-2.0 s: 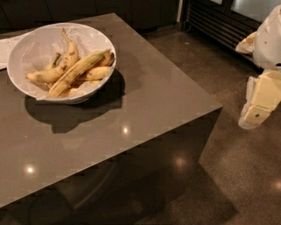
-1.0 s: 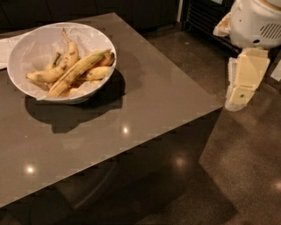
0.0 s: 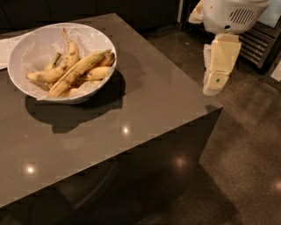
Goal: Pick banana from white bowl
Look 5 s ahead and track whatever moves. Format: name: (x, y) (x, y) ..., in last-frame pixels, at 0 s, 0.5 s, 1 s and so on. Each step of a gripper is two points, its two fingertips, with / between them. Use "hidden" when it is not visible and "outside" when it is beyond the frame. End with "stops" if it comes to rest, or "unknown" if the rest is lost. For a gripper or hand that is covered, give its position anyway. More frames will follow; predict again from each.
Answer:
robot gripper with cream fingers: (210, 92)/(191, 20) (190, 78)/(170, 12) (168, 65)/(145, 4) (160, 60)/(140, 1) (143, 53)/(125, 0) (124, 44)/(109, 7) (115, 40)/(102, 11) (109, 47)/(96, 18) (103, 54)/(90, 26) (99, 58)/(86, 31) (94, 62)/(82, 36)

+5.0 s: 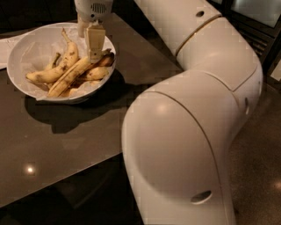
long yellow banana with greenish stem: (77, 71) (77, 71) (77, 71) (77, 71) (77, 71) (77, 71) (77, 70) (77, 67) (76, 66) (74, 64) (74, 62)
robot gripper with cream fingers: (94, 62)/(82, 36) (93, 66)/(82, 41) (94, 72)/(85, 47) (94, 73)/(84, 49) (93, 74)/(83, 51) (93, 77)/(85, 54) (90, 76)/(85, 56) (88, 72)/(84, 58) (86, 72)/(83, 57) (85, 69)/(82, 53) (87, 67)/(83, 51)

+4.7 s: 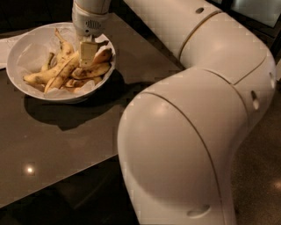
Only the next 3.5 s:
long yellow banana with greenish stem: (73, 63) (75, 62) (76, 61) (77, 57) (82, 54) (94, 53) (114, 55) (126, 57)
robot gripper with cream fingers: (85, 68)/(81, 52) (87, 66)/(84, 50) (90, 64)/(86, 49) (92, 61)/(89, 45) (97, 58)/(94, 42) (109, 59)/(106, 41) (128, 63)/(127, 44) (140, 66)/(140, 47)

